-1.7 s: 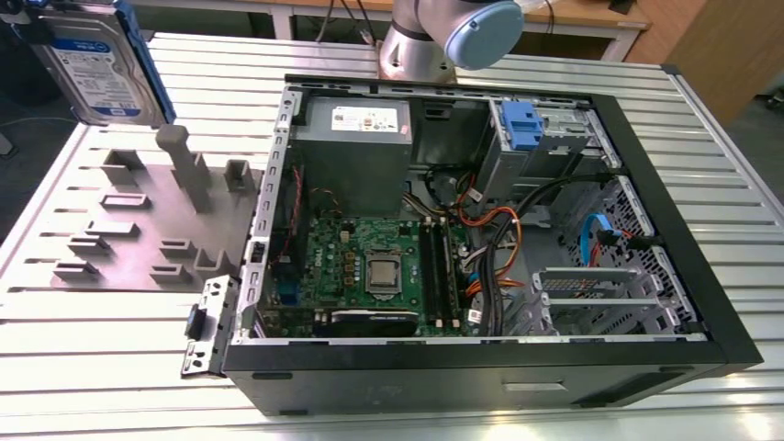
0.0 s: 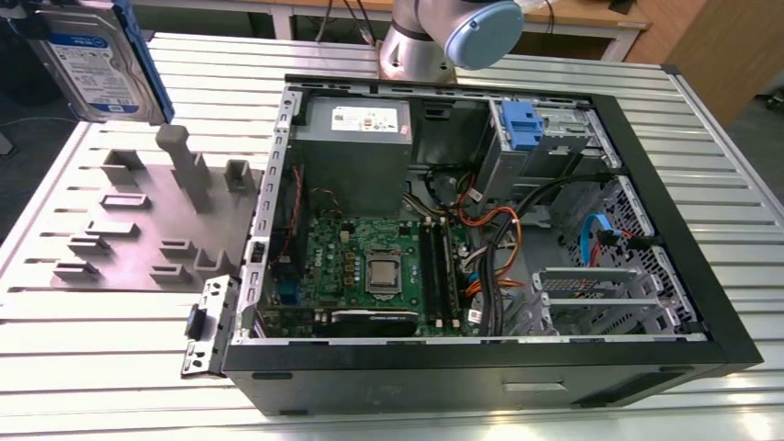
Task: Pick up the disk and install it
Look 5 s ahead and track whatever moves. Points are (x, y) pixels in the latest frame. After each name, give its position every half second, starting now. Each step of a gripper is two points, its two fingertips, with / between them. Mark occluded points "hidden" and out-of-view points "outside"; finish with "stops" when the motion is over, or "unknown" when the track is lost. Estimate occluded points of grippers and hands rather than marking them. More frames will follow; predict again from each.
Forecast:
hard disk in blue caddy: (96, 59) (95, 57) (93, 55) (92, 53) (91, 51) (90, 49) (89, 47) (87, 45) (87, 43) stops
gripper: (59, 24)/(46, 38) (58, 22)/(45, 36) (56, 20)/(43, 34) (55, 18)/(42, 32) (54, 16)/(41, 30) (53, 14)/(39, 28) (51, 12)/(38, 25) (50, 9)/(37, 23) (49, 7)/(35, 21) stops

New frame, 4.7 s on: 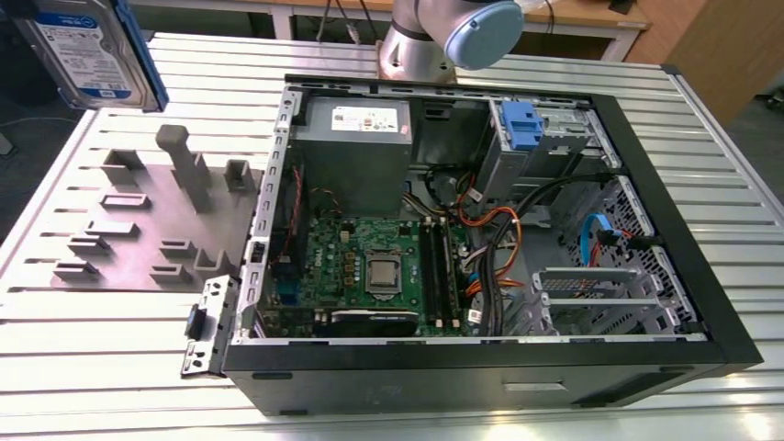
hard disk in blue caddy: (85, 40) (84, 38) (83, 36) (82, 34) (82, 33) (80, 31) (78, 28) (77, 26) (76, 23) (74, 20) (72, 16)
gripper: (47, 4)/(33, 18) (46, 2)/(32, 15) outside/(31, 13) outside/(29, 11) outside/(28, 9) outside/(27, 7) outside/(25, 4) outside/(23, 2) outside outside outside

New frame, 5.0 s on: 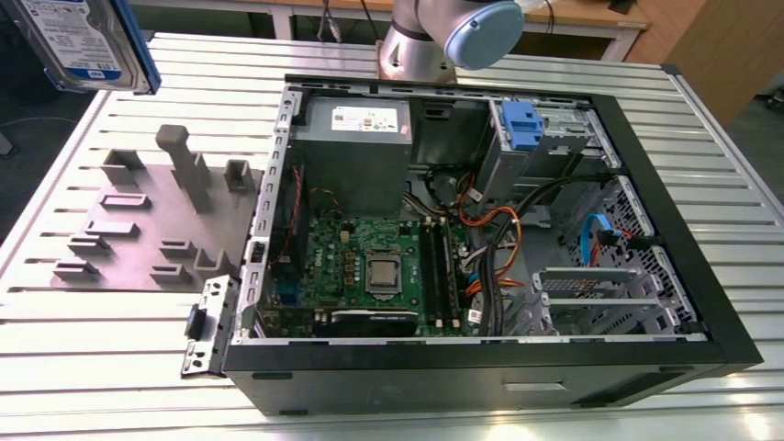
hard disk in blue caddy: (72, 16) (71, 12) (69, 9) (67, 6) (66, 4) (64, 1) (62, 0) (60, 0) (58, 0) stops

